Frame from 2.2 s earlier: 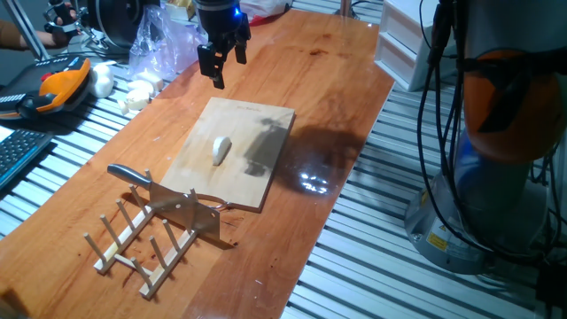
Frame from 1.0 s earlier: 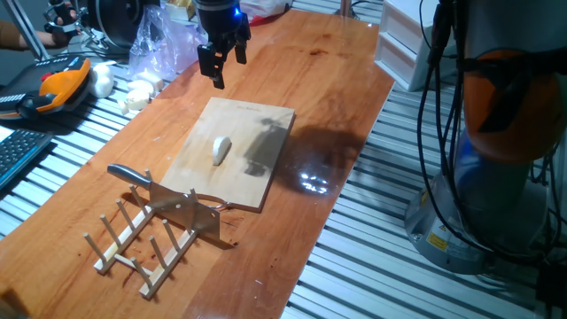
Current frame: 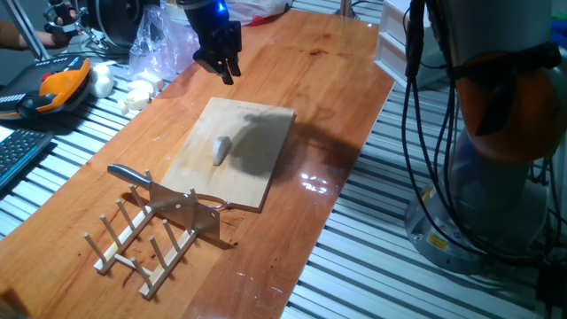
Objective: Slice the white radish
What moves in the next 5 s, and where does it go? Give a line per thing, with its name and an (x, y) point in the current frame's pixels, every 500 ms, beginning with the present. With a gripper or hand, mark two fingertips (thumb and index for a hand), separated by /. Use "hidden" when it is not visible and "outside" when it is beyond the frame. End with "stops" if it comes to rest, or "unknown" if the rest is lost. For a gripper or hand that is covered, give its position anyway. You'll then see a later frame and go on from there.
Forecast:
human hand: (60, 20)/(74, 13) (60, 20)/(74, 13) (60, 20)/(74, 13) (60, 15)/(71, 10) (59, 11)/(66, 9) (51, 21)/(57, 26) outside outside outside outside outside
gripper: (228, 83)/(235, 75) (232, 80)/(232, 80) (232, 80)/(232, 80) (231, 80)/(231, 80) (231, 80)/(231, 80) (217, 85)/(219, 83) (192, 107)/(201, 100) (182, 133)/(191, 125) (172, 155)/(182, 147) (159, 179)/(169, 170) (159, 185)/(169, 176)

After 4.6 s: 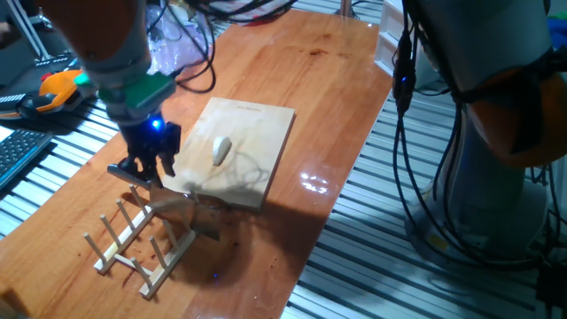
steel cleaver: (174, 202) (174, 202) (174, 202) (174, 202) (174, 202) (173, 197) (171, 183) (172, 158) (178, 125) (191, 110) (200, 114)
gripper: (158, 184)/(168, 175) (160, 187)/(170, 178) (165, 200)/(175, 191) (166, 202)/(176, 194) (169, 203)/(175, 198) (168, 195)/(168, 194) (166, 178)/(167, 177) (168, 146)/(169, 146) (174, 109)/(174, 108) (191, 104)/(191, 103) (207, 118)/(207, 118)

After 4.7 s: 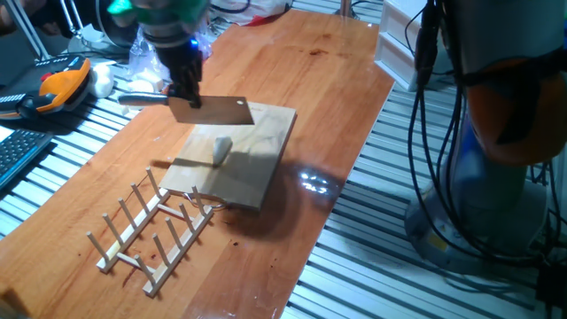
steel cleaver: (197, 108) (202, 118) (207, 127) (212, 136) (213, 136) (214, 141) (214, 144) (214, 149) (211, 142) (211, 137) (210, 134)
gripper: (197, 106)/(197, 105) (210, 123)/(210, 122) (212, 128)/(212, 127) (212, 134)/(212, 133) (213, 134)/(213, 133) (213, 138)/(214, 138) (214, 143)/(215, 142) (214, 148)/(214, 147) (210, 140)/(211, 140) (209, 134)/(210, 133) (209, 132)/(210, 131)

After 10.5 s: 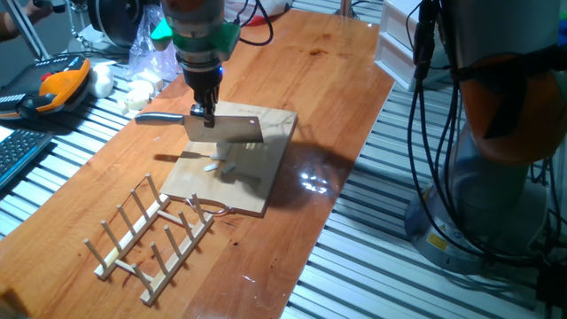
steel cleaver: (210, 127) (211, 128) (211, 132) (212, 138) (208, 131) (208, 126) (209, 129) (207, 128) (205, 125) (206, 118) (210, 118)
gripper: (208, 125)/(208, 124) (209, 126)/(209, 125) (211, 134)/(211, 134) (212, 139)/(212, 138) (206, 130)/(206, 129) (207, 123)/(207, 123) (208, 127)/(209, 127) (209, 135)/(209, 135) (204, 127)/(205, 127) (205, 115)/(206, 115) (210, 117)/(210, 117)

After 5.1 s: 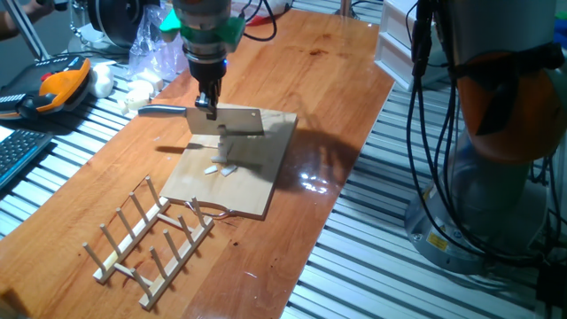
steel cleaver: (211, 119) (212, 125) (213, 130) (213, 132) (210, 120) (209, 118) (210, 123) (210, 129) (211, 130) (211, 131) (206, 126)
gripper: (210, 118)/(210, 117) (211, 125)/(212, 124) (213, 131)/(213, 131) (211, 130)/(211, 129) (207, 114)/(207, 113) (209, 117)/(209, 117) (209, 123)/(210, 123) (210, 128)/(210, 127) (211, 130)/(211, 129) (211, 131)/(211, 130) (206, 124)/(206, 124)

